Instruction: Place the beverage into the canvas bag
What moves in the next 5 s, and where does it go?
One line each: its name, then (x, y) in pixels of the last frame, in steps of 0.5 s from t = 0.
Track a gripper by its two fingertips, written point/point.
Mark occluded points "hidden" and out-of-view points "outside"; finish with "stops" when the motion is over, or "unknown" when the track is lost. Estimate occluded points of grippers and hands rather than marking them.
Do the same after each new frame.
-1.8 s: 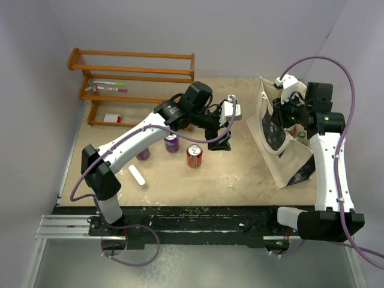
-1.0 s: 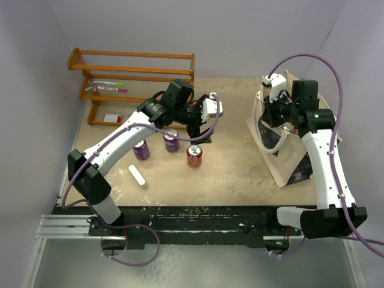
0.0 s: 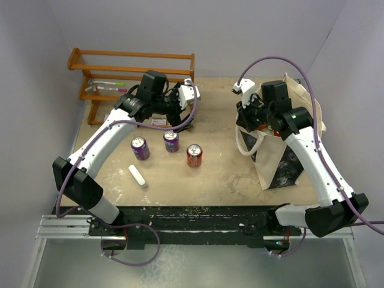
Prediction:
canvas bag: (281, 134) (269, 138) (256, 141) (252, 140) stops
robot's left gripper: (187, 106)/(193, 126) (171, 101)/(180, 120) (161, 100)/(171, 119) (163, 106)/(172, 124) (164, 109)/(173, 127) (175, 117)/(180, 137) (192, 140)/(190, 159) (194, 146)/(193, 165) (191, 146)/(190, 165) (143, 108)/(155, 125) (136, 105)/(150, 119)
robot's right gripper: (235, 123)/(236, 122) (218, 127)/(218, 127) (204, 129)/(204, 129) (200, 125)/(202, 122) (202, 126)/(208, 116) (221, 116)/(231, 103) (249, 110)/(264, 96) (249, 114)/(263, 100) (229, 120)/(239, 104) (197, 140)/(200, 119) (193, 162)/(195, 143)

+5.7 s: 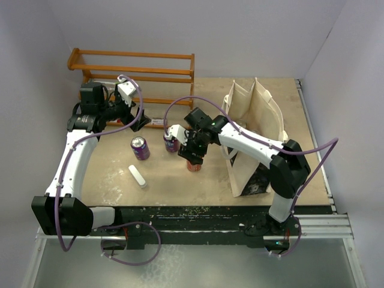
red soda can: (194, 160) (192, 155) (189, 150) (191, 130) (219, 96) (252, 93) (261, 116) (257, 123) (254, 130) (253, 139) (249, 138)
robot's left gripper: (137, 104)/(151, 119) (138, 104)/(151, 119) (139, 105)/(152, 119) (146, 107)/(158, 122) (160, 112)/(169, 128) (175, 115)/(181, 132) (213, 107)/(217, 123) (224, 112)/(233, 118) (228, 114)/(233, 116) (231, 116)/(234, 117) (232, 116)/(234, 118)
robot's right gripper: (192, 163)/(195, 149) (192, 164)/(194, 150) (190, 154)/(193, 140) (190, 132)/(195, 116) (219, 98)/(230, 81) (259, 96)/(275, 84) (256, 117)/(270, 106) (255, 119)/(268, 109) (253, 126)/(264, 115) (252, 142)/(260, 129) (243, 144)/(250, 131)

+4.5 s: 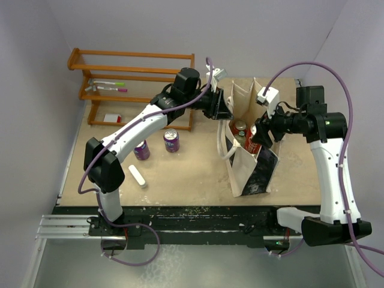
red soda can: (253, 139) (249, 138) (245, 136) (244, 136) hidden hidden hidden hidden hidden hidden hidden
robot's right gripper: (252, 138)/(261, 126) (248, 143)/(255, 131) (239, 143)/(247, 131) (242, 149)/(249, 137) (239, 158)/(246, 147) (236, 155)/(244, 144) (235, 152)/(244, 142) (237, 148)/(246, 138) (238, 146)/(248, 137) (236, 150)/(245, 140) (237, 154)/(246, 143)

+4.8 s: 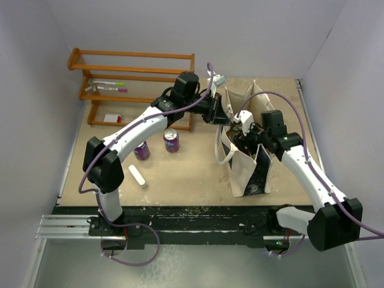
robot's left gripper: (231, 123)/(231, 123) (231, 122)/(231, 122) (231, 123)/(231, 123) (231, 123)/(231, 123) (231, 123)/(231, 123) (229, 121)/(229, 121) (229, 120)/(229, 120) (228, 118)/(230, 121) (196, 92)/(202, 108) (133, 97)/(150, 106) (103, 94)/(125, 100)
robot's right gripper: (236, 152)/(245, 141) (237, 153)/(246, 143) (236, 155)/(246, 145) (237, 156)/(246, 146) (237, 156)/(246, 146) (238, 152)/(250, 139) (240, 139)/(254, 125) (245, 106)/(263, 91) (237, 101)/(253, 83) (201, 115)/(210, 95) (172, 138)/(179, 119)

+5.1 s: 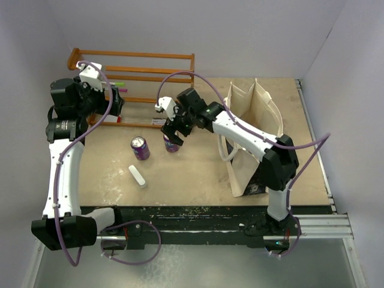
purple soda can: (172, 140) (172, 140) (172, 140) (172, 140) (173, 142) (174, 131) (184, 113) (236, 88) (264, 102) (261, 116) (259, 135)
robot's left gripper: (101, 94)/(123, 100) (103, 93)/(125, 100) (107, 93)/(128, 101) (108, 94)/(128, 102) (110, 95)/(130, 103) (117, 98)/(135, 105) (147, 98)/(160, 108) (170, 98)/(180, 108) (204, 106)/(211, 117) (224, 115)/(230, 121) (229, 119)/(234, 122)
robot's right gripper: (171, 142)/(178, 125) (168, 145)/(177, 129) (167, 145)/(174, 131) (167, 146)/(174, 133) (168, 146)/(174, 135) (170, 133)/(176, 119) (183, 119)/(191, 101) (236, 92)/(250, 77) (261, 107)/(277, 96) (259, 118)/(273, 107) (258, 137)/(269, 125)

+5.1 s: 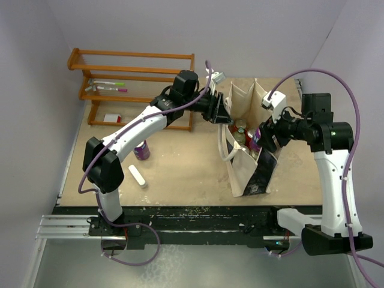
purple soda can: (258, 139) (259, 136) (259, 133) (259, 133) (256, 138) (255, 139) (257, 141) (258, 146) (256, 152) hidden hidden
robot's right gripper: (258, 141)/(269, 129) (259, 156)/(268, 142) (258, 138)/(270, 126) (257, 131)/(270, 121) (253, 143)/(262, 130) (252, 145)/(260, 131) (256, 142)/(266, 128) (256, 153)/(265, 140) (255, 158)/(264, 146) (254, 155)/(264, 143) (254, 163)/(263, 152)

